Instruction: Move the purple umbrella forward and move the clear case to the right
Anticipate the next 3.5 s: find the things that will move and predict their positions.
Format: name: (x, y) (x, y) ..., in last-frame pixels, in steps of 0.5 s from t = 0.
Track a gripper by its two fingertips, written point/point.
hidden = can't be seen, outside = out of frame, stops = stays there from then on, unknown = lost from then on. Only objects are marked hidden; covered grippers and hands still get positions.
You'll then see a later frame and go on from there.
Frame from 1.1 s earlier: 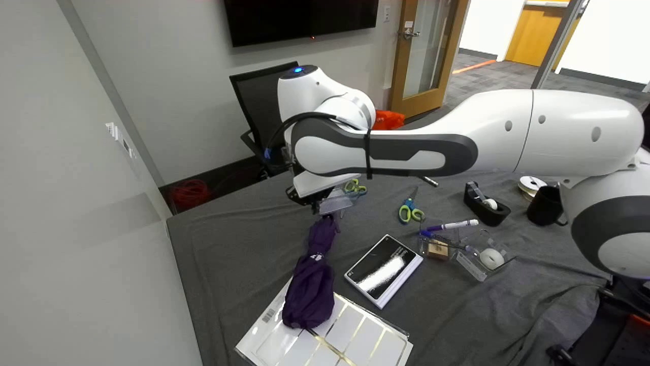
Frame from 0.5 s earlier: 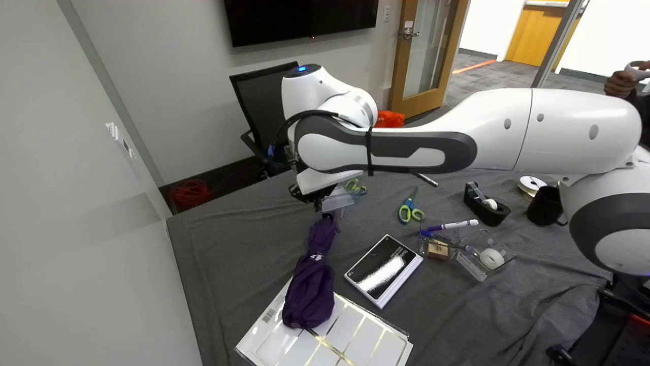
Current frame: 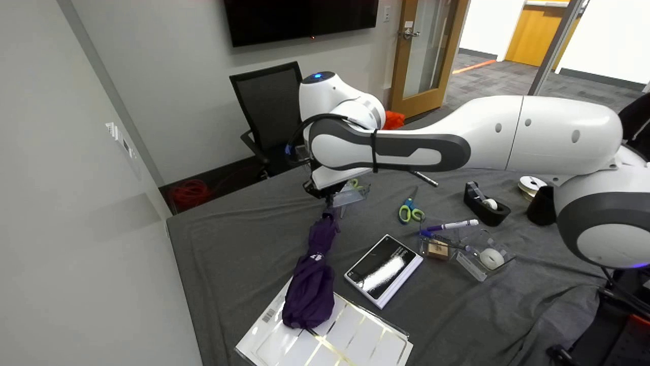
gripper: (329, 203)/(328, 203) (343, 196)/(343, 196) (350, 207)/(349, 207) (351, 205)/(349, 207) (363, 194)/(353, 205) (355, 191)/(342, 203) (347, 174)/(334, 183) (344, 165)/(326, 171)

